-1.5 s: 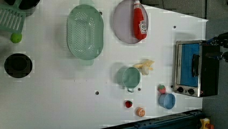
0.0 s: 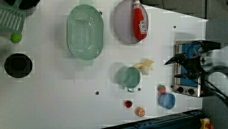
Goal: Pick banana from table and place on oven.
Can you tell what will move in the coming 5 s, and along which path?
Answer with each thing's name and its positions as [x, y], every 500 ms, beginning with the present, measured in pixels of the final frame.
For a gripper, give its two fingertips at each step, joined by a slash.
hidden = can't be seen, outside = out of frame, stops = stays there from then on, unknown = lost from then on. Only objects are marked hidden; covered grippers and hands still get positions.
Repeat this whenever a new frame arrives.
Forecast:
peeled toy banana: [145, 67] [145, 67] [145, 67] [145, 67] [147, 68] [156, 69] [194, 67] [224, 66] [224, 69] [225, 73] [219, 75]
black robot gripper: [164, 64]/[174, 76] [156, 64]/[165, 76] [147, 64]/[155, 75] [144, 66]/[150, 73] [143, 68]/[147, 71] [152, 68]/[158, 72] [191, 67]/[198, 71] [224, 63]/[227, 68] [224, 67]/[227, 71] [224, 71]/[227, 75] [223, 68]/[227, 78]

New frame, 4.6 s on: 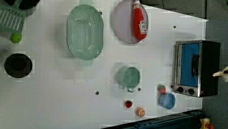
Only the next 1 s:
peeled toy banana: [225, 74] [217, 76] [211, 77]
black robot gripper: [224, 72]/[227, 76] [222, 66]/[227, 79] [221, 62]/[227, 81]

